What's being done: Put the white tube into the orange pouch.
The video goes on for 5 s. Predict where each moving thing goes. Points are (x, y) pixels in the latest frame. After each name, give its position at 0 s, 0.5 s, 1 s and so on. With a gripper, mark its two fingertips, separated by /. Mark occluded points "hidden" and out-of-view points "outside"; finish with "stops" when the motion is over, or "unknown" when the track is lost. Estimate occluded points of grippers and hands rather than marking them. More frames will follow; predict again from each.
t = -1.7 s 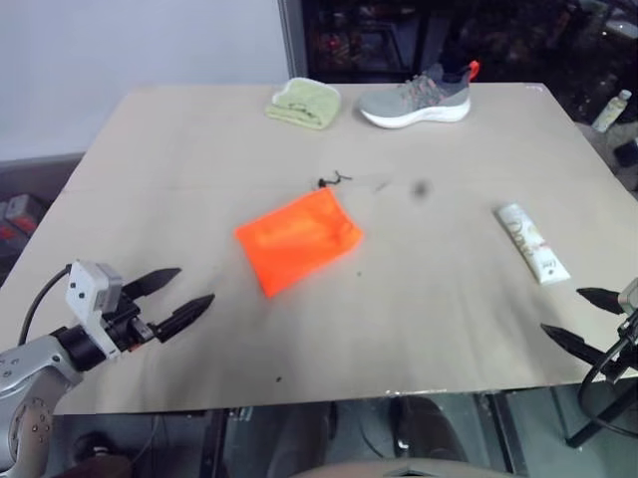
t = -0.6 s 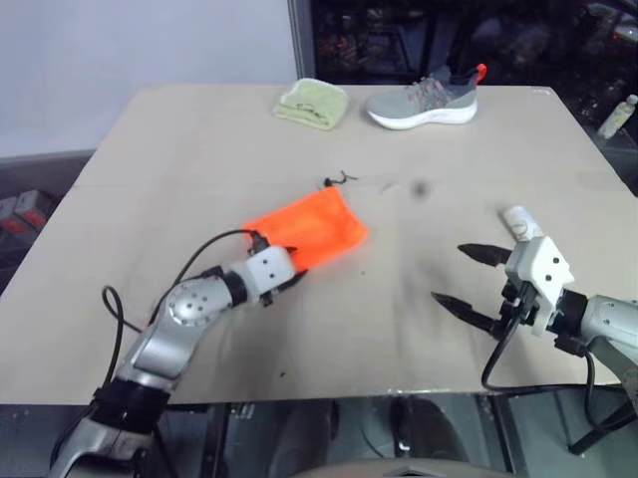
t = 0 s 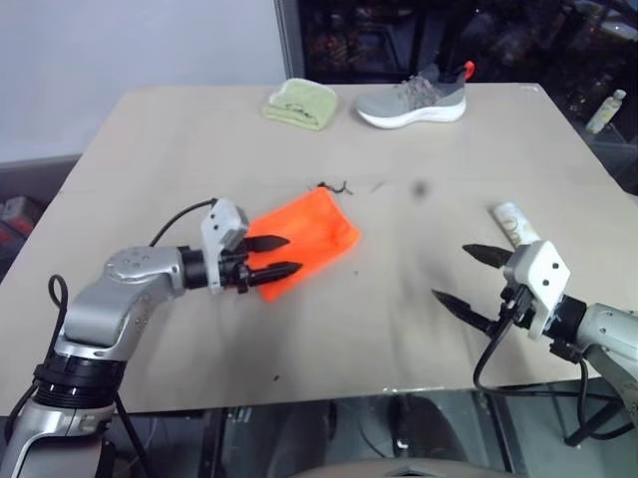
orange drawstring pouch: (297, 242) (300, 242) (304, 243) (296, 248) (294, 253) (298, 259) (291, 261) (286, 260) (289, 258) (286, 241) (279, 247)
left gripper: (290, 241)/(303, 265) (316, 232)/(327, 253) (341, 234)/(347, 245) (332, 239)/(335, 244) (311, 247)/(313, 254) (317, 250)/(322, 268) (324, 255)/(335, 282) (268, 284)/(280, 312) (259, 266)/(267, 285) (268, 222)/(276, 235) (262, 231)/(277, 269)
right gripper: (463, 247)/(432, 290) (462, 248)/(430, 289) (462, 247)/(428, 287) (456, 241)/(421, 281) (442, 238)/(409, 277) (435, 237)/(405, 274) (443, 235)/(411, 270) (441, 234)/(409, 271) (435, 233)/(404, 271) (428, 236)/(400, 275) (411, 241)/(386, 287)

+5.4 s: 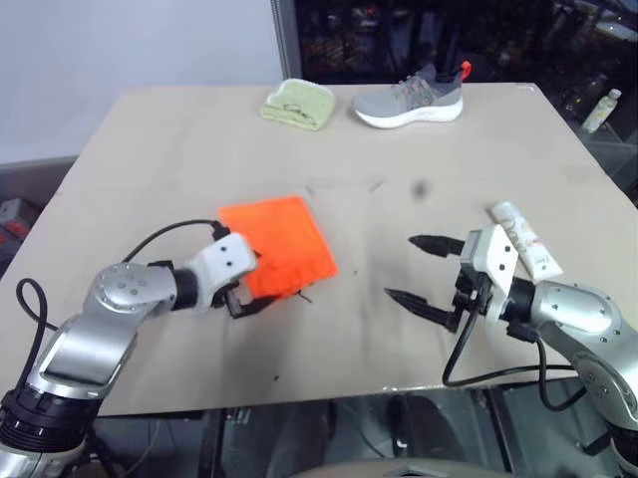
orange drawstring pouch: (279, 247) (279, 247) (279, 247) (279, 247) (277, 245) (274, 243) (274, 231) (279, 231) (279, 231) (278, 231) (272, 232)
white tube: (526, 241) (526, 241) (526, 241) (526, 241) (526, 241) (526, 241) (526, 241) (528, 241) (508, 243) (398, 256) (352, 265)
left gripper: (261, 255)/(278, 296) (260, 259)/(275, 294) (264, 267)/(274, 297) (267, 275)/(273, 299) (267, 270)/(272, 285) (265, 264)/(270, 269) (292, 223)/(295, 227) (310, 220)/(313, 224) (309, 218)/(312, 221) (304, 218)/(307, 221) (294, 222)/(297, 226)
right gripper: (409, 239)/(384, 289) (414, 239)/(389, 289) (420, 241)/(393, 289) (426, 243)/(398, 289) (438, 243)/(407, 285) (453, 242)/(420, 281) (513, 239)/(480, 251) (533, 240)/(508, 247) (509, 243)/(493, 252) (405, 249)/(392, 263) (361, 257)/(351, 273)

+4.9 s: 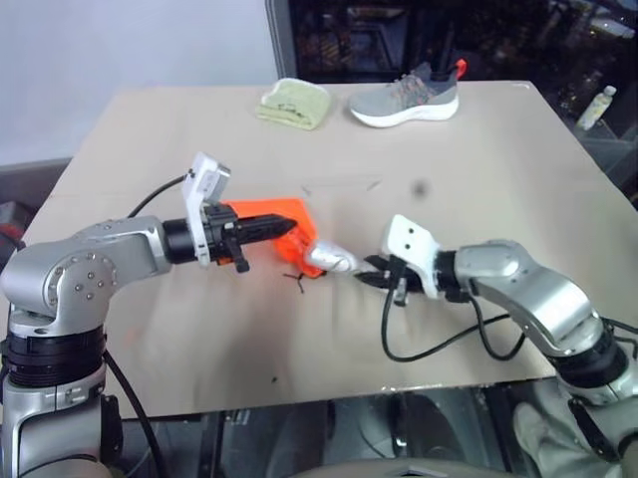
orange drawstring pouch: (272, 232) (270, 232) (277, 237) (266, 244) (263, 246) (264, 249) (254, 257) (252, 262) (254, 262) (250, 263) (246, 260)
white tube: (354, 267) (346, 260) (341, 261) (333, 267) (311, 267) (302, 263) (291, 264) (302, 261) (300, 261) (290, 279) (281, 285)
left gripper: (294, 220)/(297, 224) (293, 232)/(296, 235) (303, 242)/(306, 247) (300, 247)/(303, 251) (303, 250)/(306, 255) (299, 255)/(302, 259) (288, 257)/(291, 261) (261, 261)/(264, 265) (269, 261)/(272, 265) (254, 266)/(257, 270) (251, 250)/(254, 253)
right gripper: (364, 259)/(354, 275) (352, 251)/(341, 266) (342, 248)/(332, 264) (310, 247)/(321, 269) (301, 252)/(304, 268) (306, 247)/(304, 258) (302, 240)/(296, 257) (327, 217)/(314, 250) (345, 236)/(338, 248) (326, 239)/(309, 267) (324, 244)/(311, 275)

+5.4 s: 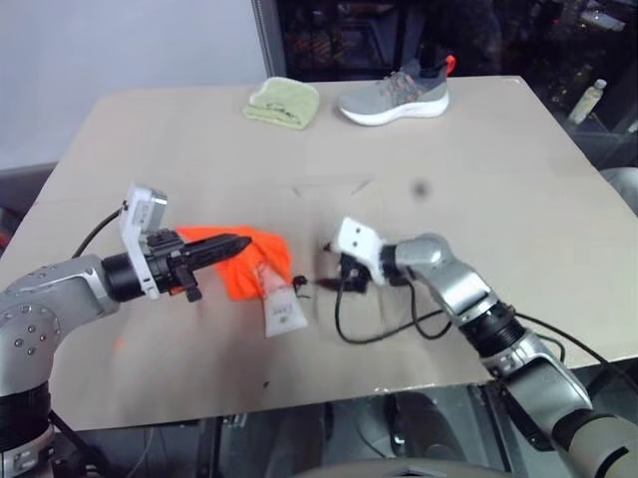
orange drawstring pouch: (242, 258) (245, 257) (252, 255) (283, 261) (293, 267) (299, 270) (301, 269) stops
white tube: (274, 290) (278, 286) (293, 268) (316, 267) (327, 258) (331, 255) (335, 255) stops
left gripper: (248, 237)/(251, 240) (251, 234)/(254, 238) (257, 232)/(260, 236) (289, 247)/(296, 256) (307, 214)/(324, 231) (343, 195)/(359, 212) (351, 194)/(364, 208) (346, 193)/(355, 201) (347, 175)/(356, 186) (351, 184)/(360, 195) (353, 185)/(360, 193)
right gripper: (323, 248)/(313, 282) (301, 268)/(297, 287) (316, 251)/(314, 258) (336, 212)/(334, 216) (348, 179)/(347, 184) (354, 172)/(352, 177) (359, 172)/(357, 177) (364, 172)/(362, 177) (358, 173)/(356, 180) (357, 172)/(355, 178) (366, 172)/(361, 186)

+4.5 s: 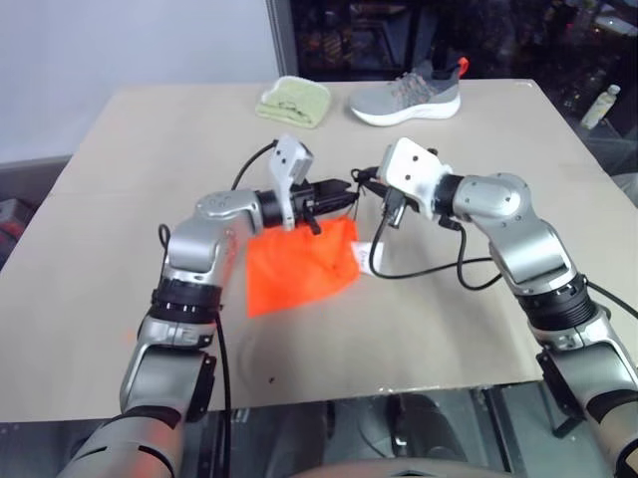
left gripper: (351, 184)/(360, 195) (353, 185)/(360, 193) (356, 186)/(360, 191) (358, 184)/(361, 187) (357, 185)/(360, 189) (355, 186)/(358, 190) (357, 189)/(360, 193) (359, 189)/(362, 193) (360, 189)/(363, 193) (357, 192)/(360, 196) (356, 198)/(359, 202)
right gripper: (357, 172)/(355, 178) (366, 172)/(361, 186) (375, 171)/(366, 193) (394, 190)/(378, 212) (384, 198)/(365, 215) (362, 188)/(344, 204) (370, 181)/(363, 189) (382, 193)/(370, 206) (385, 193)/(367, 215) (360, 181)/(348, 202) (363, 173)/(359, 180)

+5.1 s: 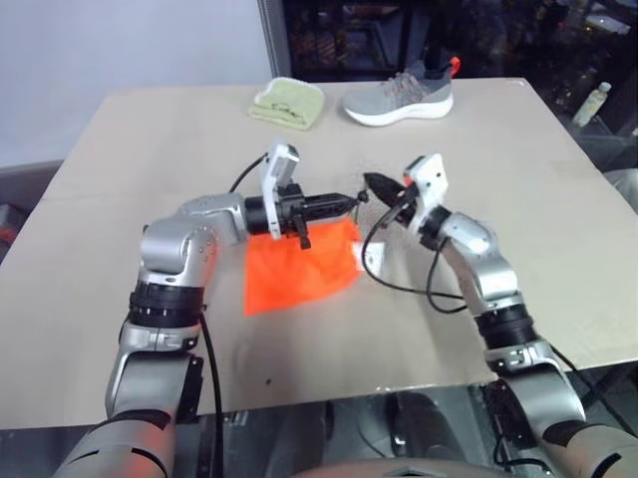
orange drawstring pouch: (300, 266) (306, 262) (312, 259) (312, 259) (312, 259) (311, 262) (305, 270) (304, 268) (304, 267) (312, 260) (334, 239)
white tube: (339, 256) (343, 254) (347, 252) (347, 252) (347, 252) (346, 252) (343, 253) (343, 253) (340, 251) (346, 248) (368, 235)
left gripper: (356, 199)/(359, 203) (378, 180)/(386, 188) (401, 160)/(414, 172) (410, 164)/(419, 172) (405, 159)/(418, 175) (399, 180)/(405, 187) (372, 225)/(377, 230) (361, 234)/(364, 238) (378, 214)/(382, 219) (364, 207)/(369, 215) (325, 212)/(341, 234)
right gripper: (366, 172)/(363, 175) (386, 155)/(383, 159) (407, 138)/(403, 143) (406, 136)/(402, 142) (407, 138)/(403, 143) (413, 136)/(409, 141) (438, 126)/(434, 130) (489, 98)/(483, 103) (401, 235)/(393, 251) (363, 220)/(358, 235) (379, 197)/(377, 202)

